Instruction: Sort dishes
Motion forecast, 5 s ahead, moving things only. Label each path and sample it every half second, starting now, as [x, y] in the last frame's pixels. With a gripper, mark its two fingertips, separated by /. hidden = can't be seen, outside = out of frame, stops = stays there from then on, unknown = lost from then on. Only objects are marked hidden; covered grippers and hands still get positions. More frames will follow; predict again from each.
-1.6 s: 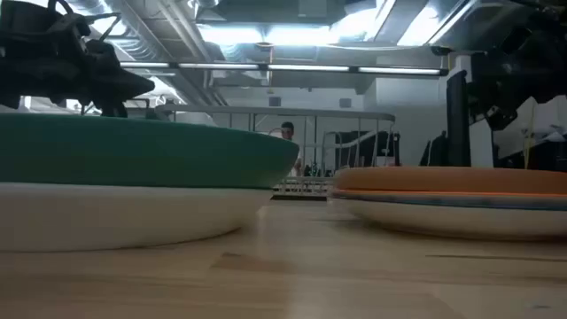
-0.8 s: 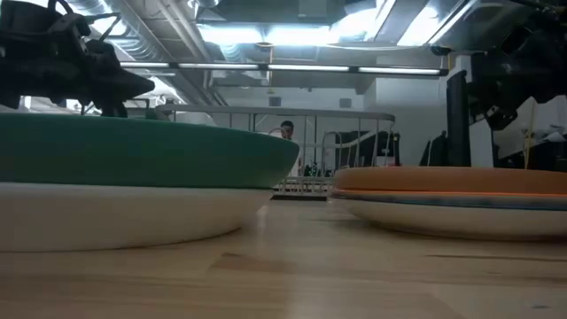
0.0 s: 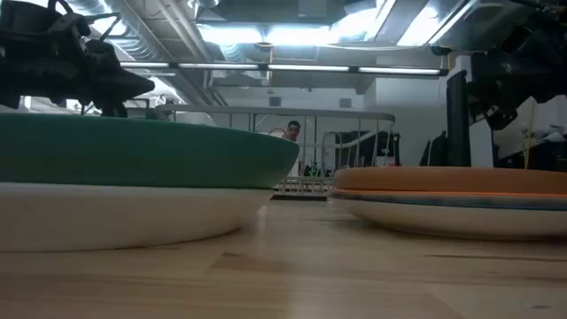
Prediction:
green plate: [133, 155] [133, 155] [133, 155] [133, 155] [133, 155] [133, 155] [133, 155] [133, 155] [133, 155] [133, 155] [146, 120]
robot's left gripper: [154, 90]/[153, 90] [154, 91]/[154, 91] [155, 91]/[155, 91] [155, 91]/[155, 91] [148, 86]/[148, 85] [142, 80]/[141, 80] [134, 75]/[134, 74] [129, 71]/[129, 71] stops
robot's right gripper: [474, 84]/[464, 97] [470, 70]/[460, 84] [443, 22]/[433, 40] outside outside/[254, 14] [234, 14]/[240, 36] [237, 35]/[245, 58] [238, 86]/[261, 122] [263, 140]/[288, 165] [261, 168]/[289, 193] [266, 176]/[275, 184]

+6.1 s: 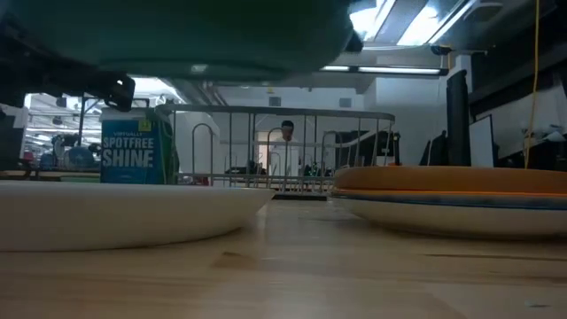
green plate: [182, 22] [243, 48] [304, 74] [338, 87] [365, 98] [376, 102] [373, 103] [369, 105] [362, 102] [353, 98] [343, 92]
robot's left gripper: [129, 71]/[128, 71] [132, 72]/[132, 72] [137, 60]/[136, 60] [137, 66]/[136, 65] [137, 68]/[136, 68] [140, 13]/[140, 12] outside [341, 3]/[341, 2] [371, 50]/[373, 50] [366, 63]/[370, 65] [353, 84]/[356, 87]
robot's right gripper: [293, 68]/[293, 68] [333, 23]/[333, 23] [359, 55]/[359, 55] [387, 56]/[387, 56] [424, 77]/[424, 77] [424, 81]/[424, 81] [422, 82]/[422, 82] [417, 83]/[417, 83] [415, 84]/[415, 84] [405, 84]/[406, 84] [395, 83]/[395, 83]

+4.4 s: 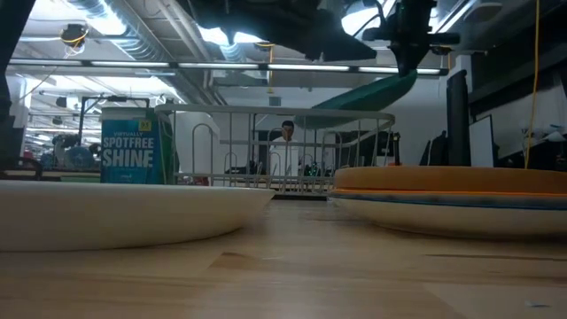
green plate: [355, 99] [346, 94] [339, 91] [336, 95] [334, 101] [321, 85] [332, 78] [341, 90] [351, 104] [347, 124] [339, 130]
robot's left gripper: [370, 55]/[374, 56] [356, 81]/[359, 84] [348, 92]/[349, 93] [347, 93]/[347, 93] [346, 93]/[346, 93] [342, 59]/[342, 59] [344, 11]/[344, 11] [343, 33]/[343, 33] [344, 38]/[344, 38] [340, 66]/[340, 66] [330, 76]/[333, 71]
robot's right gripper: [407, 84]/[407, 84] [398, 84]/[398, 84] [393, 83]/[393, 83] [384, 80]/[388, 81] [382, 80]/[391, 82] [392, 47]/[400, 48] [411, 18]/[418, 18] [413, 18]/[419, 17] [413, 18]/[420, 18] [410, 19]/[417, 19] [408, 19]/[414, 19]

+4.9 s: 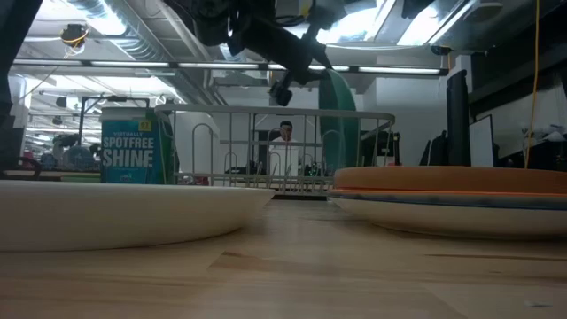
green plate: [339, 129] [338, 130] [344, 121] [346, 131] [347, 132] [350, 132] [353, 132] [357, 131] stops
robot's left gripper: [331, 75]/[334, 71] [329, 77]/[336, 65] [335, 68]/[343, 54] [345, 83]/[355, 72] [350, 82]/[361, 72] [354, 79]/[365, 71] [355, 77]/[367, 70] [358, 75]/[369, 71] [359, 69]/[371, 64] [332, 63]/[341, 58] [255, 43]/[253, 34]
robot's right gripper: [408, 19]/[414, 19] [407, 18]/[413, 19] [398, 27]/[404, 28] [389, 38]/[394, 39] [351, 42]/[356, 46] [331, 64]/[334, 68] [340, 75]/[343, 78] [349, 80]/[352, 82] [348, 80]/[352, 82] [340, 76]/[343, 79] [320, 51]/[322, 55]

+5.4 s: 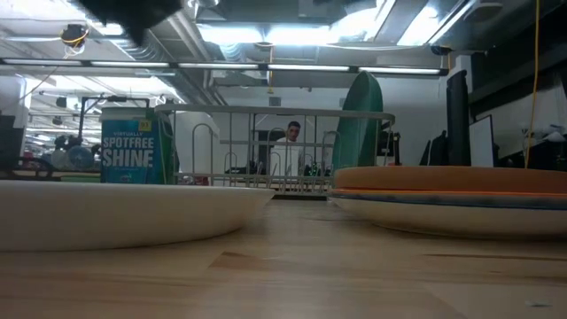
white plate: [111, 214] [111, 214] [111, 214] [111, 214] [111, 214] [113, 210] [108, 185] [105, 159] [103, 132] [119, 102] [204, 61]
robot's left gripper: [134, 49]/[104, 32] outside outside outside [8, 203]/outside [19, 194]/outside outside outside outside outside outside
robot's right gripper: outside/[321, 3] [276, 25]/[281, 37] [251, 136]/[262, 139] [247, 185]/[260, 186] [228, 208]/[242, 210] [223, 218]/[238, 221] [220, 218]/[236, 223] [214, 194]/[228, 199] [213, 157]/[225, 162] [226, 79]/[237, 86] outside

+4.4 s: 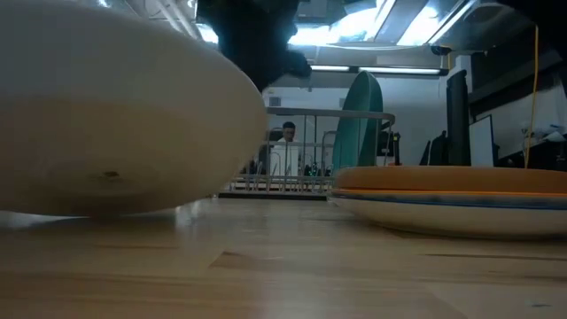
white plate: [102, 111] [187, 69] [272, 27] [314, 37] [318, 77] [321, 107] [322, 134] [318, 141] [321, 138] stops
white wire dish rack: [276, 152] [276, 152] [276, 152] [276, 152] [276, 152] [276, 152] [272, 152] [262, 152] stops
robot's left gripper: outside outside outside outside [312, 17]/[312, 17] [320, 57]/[320, 57] [316, 80]/[316, 80] [315, 95]/[319, 90] [320, 84]/[328, 71] [323, 79]/[331, 64] [335, 63]/[343, 51]
robot's right gripper: [225, 102]/[237, 108] outside outside outside outside outside outside outside outside outside outside

